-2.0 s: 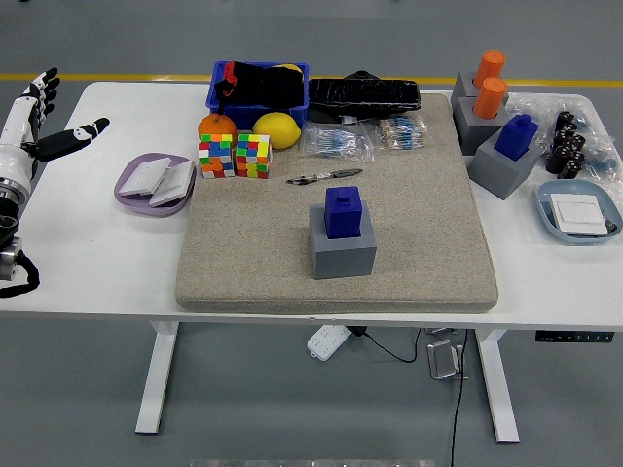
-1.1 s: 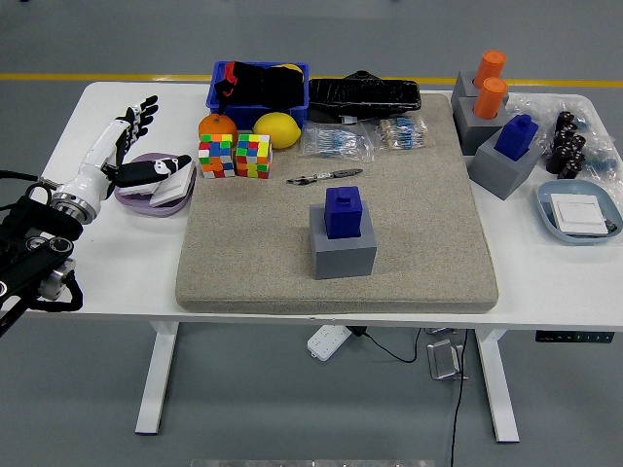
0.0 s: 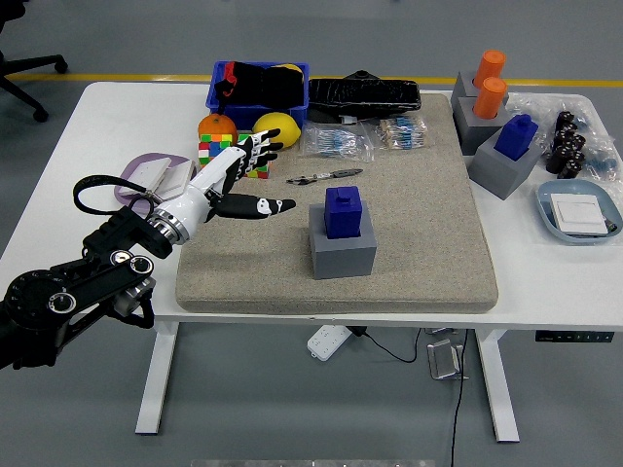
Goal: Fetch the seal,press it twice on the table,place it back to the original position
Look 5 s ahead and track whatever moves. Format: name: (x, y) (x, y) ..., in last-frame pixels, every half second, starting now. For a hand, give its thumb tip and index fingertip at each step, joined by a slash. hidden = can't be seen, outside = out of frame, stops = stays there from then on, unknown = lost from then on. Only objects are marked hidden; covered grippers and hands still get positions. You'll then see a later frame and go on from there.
blue square seal: (343, 212) (343, 212) (343, 212) (343, 212) (343, 212) (343, 212) (343, 212) (344, 212) (344, 210) (347, 203) (334, 174)
black and white robot hand: (294, 203)/(278, 131) (325, 209)/(314, 136) (340, 223)/(330, 149) (347, 228)/(336, 155) (350, 232)/(341, 160) (353, 235)/(343, 167) (350, 234)/(340, 167) (350, 231)/(342, 165) (351, 224)/(342, 159) (356, 213)/(344, 150) (343, 184)/(327, 119)

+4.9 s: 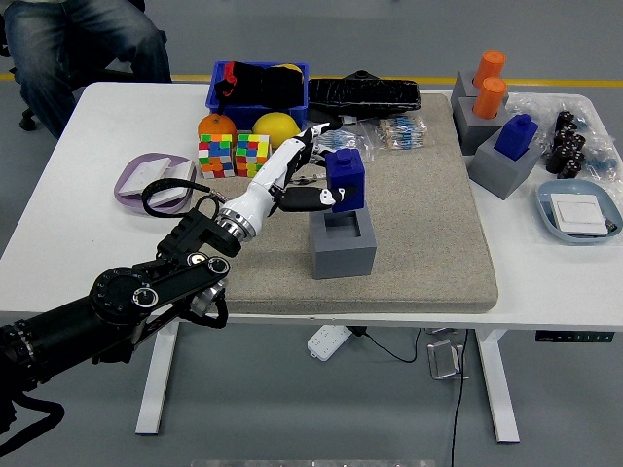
blue square seal: (346, 180) (285, 150) (251, 173) (242, 195) (241, 209) (240, 217) (245, 205) (273, 183) (326, 193) (343, 202) (344, 207)
black and white robot hand: (354, 191)/(341, 124) (297, 158)/(270, 99) (263, 179)/(239, 126) (254, 200)/(229, 151) (252, 213)/(231, 164) (251, 226)/(229, 177) (257, 215)/(233, 167) (284, 194)/(263, 141) (336, 207)/(325, 147) (351, 215)/(345, 155) (352, 221)/(346, 161)

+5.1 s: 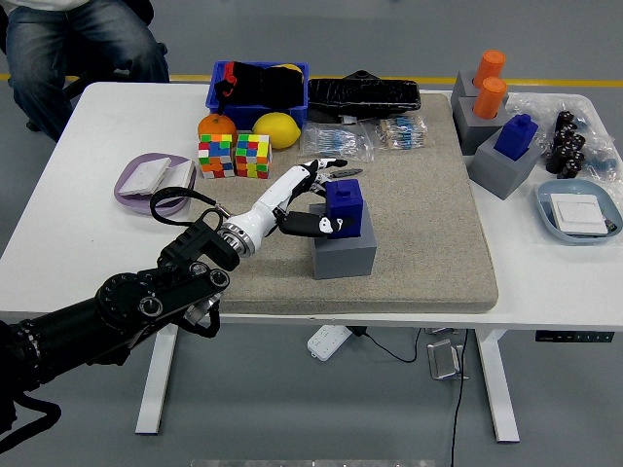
black and white robot hand: (352, 222)/(346, 162) (348, 226)/(343, 166) (349, 230)/(345, 171) (348, 229)/(345, 172) (349, 230)/(343, 171) (352, 235)/(341, 168) (347, 197)/(327, 152) (292, 150)/(274, 120) (226, 122)/(195, 87) (209, 127)/(174, 91) (192, 122)/(156, 86)

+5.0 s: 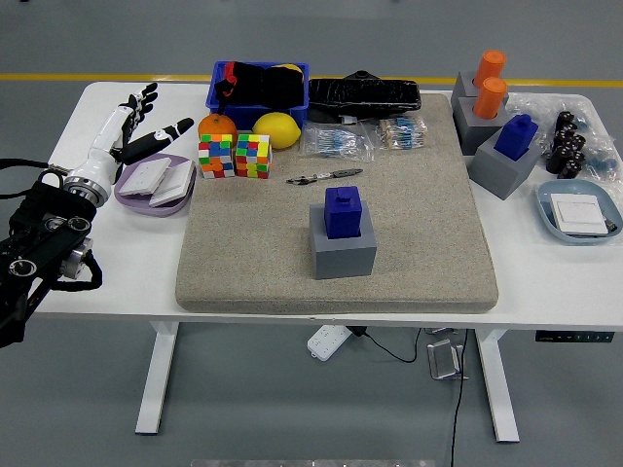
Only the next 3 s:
black and white robot hand: (192, 122)/(156, 86) (167, 112)/(129, 76) (173, 103)/(135, 64) (128, 95)/(85, 55) (32, 116)/(0, 81) (21, 124)/(6, 89) (82, 100)/(32, 66)

